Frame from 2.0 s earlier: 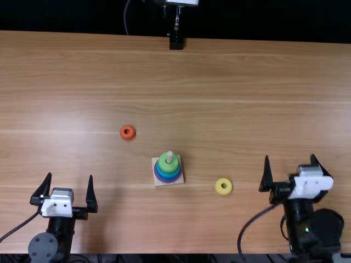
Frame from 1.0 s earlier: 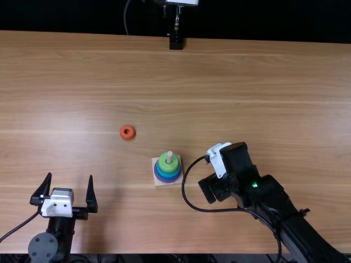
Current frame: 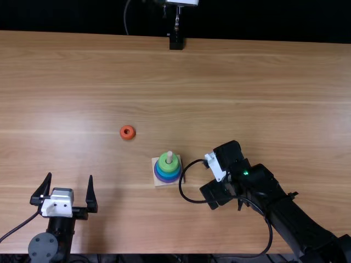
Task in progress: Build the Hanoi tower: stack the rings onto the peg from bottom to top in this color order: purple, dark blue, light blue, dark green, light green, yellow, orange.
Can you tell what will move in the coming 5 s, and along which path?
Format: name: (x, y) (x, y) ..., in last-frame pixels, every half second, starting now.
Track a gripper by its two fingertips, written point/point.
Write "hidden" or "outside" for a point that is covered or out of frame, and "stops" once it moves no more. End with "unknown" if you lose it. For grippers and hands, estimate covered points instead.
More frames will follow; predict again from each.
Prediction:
right gripper: (207, 196)/(237, 176) (210, 194)/(235, 178) (213, 193)/(233, 180) (216, 191)/(231, 181) (217, 177)/(233, 168) (213, 158)/(230, 149) (199, 151)/(215, 140) (185, 155)/(201, 143) (171, 158)/(186, 147) (163, 160)/(177, 149) (160, 162)/(178, 147)

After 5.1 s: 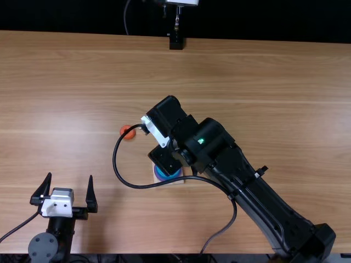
left gripper: (50, 173)/(91, 175) (50, 173)/(91, 175) (50, 173)/(91, 175) (50, 173)/(91, 175) (50, 173)/(91, 175) (50, 173)/(91, 175) (50, 173)/(91, 175) (49, 151)/(92, 155) (48, 130)/(93, 135) (52, 113)/(98, 120) (79, 112)/(119, 120)
right gripper: (159, 163)/(179, 147) (143, 133)/(175, 110) (212, 83)/(258, 71) (269, 144)/(316, 144) (260, 161)/(304, 161) (252, 178)/(292, 177) stops

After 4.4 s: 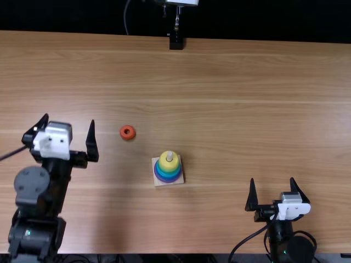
left gripper: (47, 113)/(93, 119) (74, 112)/(115, 120) (101, 111)/(136, 120) (110, 122)/(143, 132) (112, 126)/(144, 137) (113, 126)/(139, 135) (115, 124)/(134, 131) (123, 128)/(138, 134) (138, 137)/(153, 145) (154, 147)/(168, 155) (158, 148)/(172, 156)

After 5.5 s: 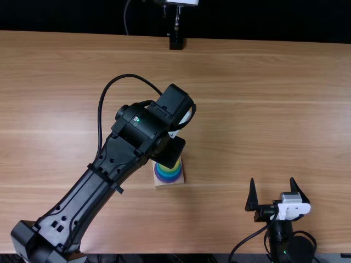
left gripper: (159, 145)/(172, 154) (162, 148)/(175, 157) (162, 148)/(175, 157) (162, 148)/(175, 157) (162, 149)/(176, 158) (161, 150)/(179, 161) (151, 141)/(182, 159) (66, 96)/(117, 102) (58, 156)/(99, 158) (54, 168)/(94, 170) (50, 172)/(90, 173)

